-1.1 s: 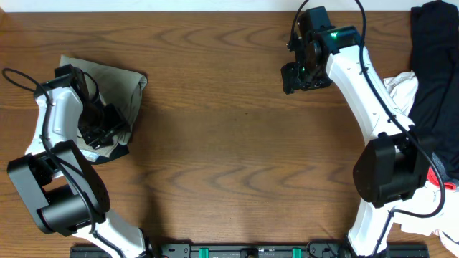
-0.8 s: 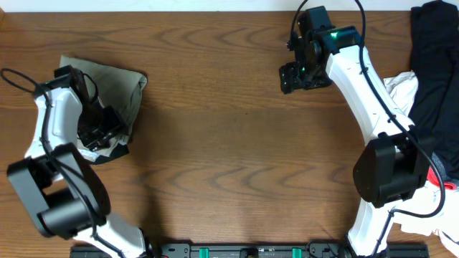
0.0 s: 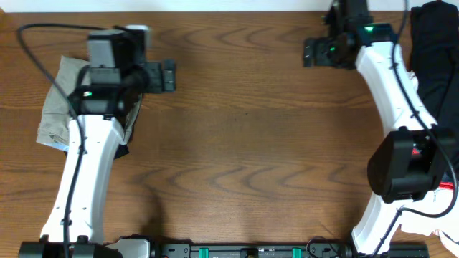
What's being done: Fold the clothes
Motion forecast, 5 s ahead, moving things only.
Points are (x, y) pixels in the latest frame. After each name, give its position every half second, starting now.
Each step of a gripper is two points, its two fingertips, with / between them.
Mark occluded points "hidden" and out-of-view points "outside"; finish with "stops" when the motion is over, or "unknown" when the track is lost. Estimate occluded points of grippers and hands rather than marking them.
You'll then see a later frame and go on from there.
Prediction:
robot's left gripper: (137, 64)/(175, 66) (139, 83)/(175, 84) (113, 92)/(153, 91) (114, 115)/(155, 116) (117, 115)/(156, 115) (119, 115)/(158, 115) (121, 116)/(159, 116) (121, 116)/(159, 116) (121, 116)/(159, 116) (120, 116)/(158, 116) (104, 129)/(146, 127)
robot's right gripper: (306, 56)/(340, 58) (343, 52)/(381, 57) (332, 102)/(373, 103) (348, 131)/(395, 130) (345, 155)/(390, 154) (355, 151)/(404, 150) (348, 135)/(392, 135) (334, 143)/(375, 142) stops

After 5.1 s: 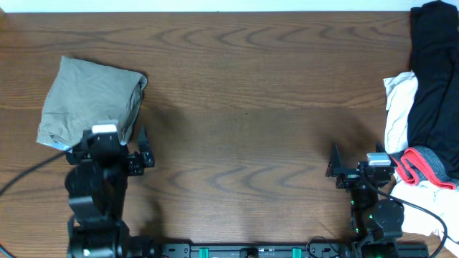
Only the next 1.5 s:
robot's left gripper: (100, 130)/(143, 127) (105, 143)/(146, 139) (111, 149)/(150, 144) (111, 149)/(150, 144)

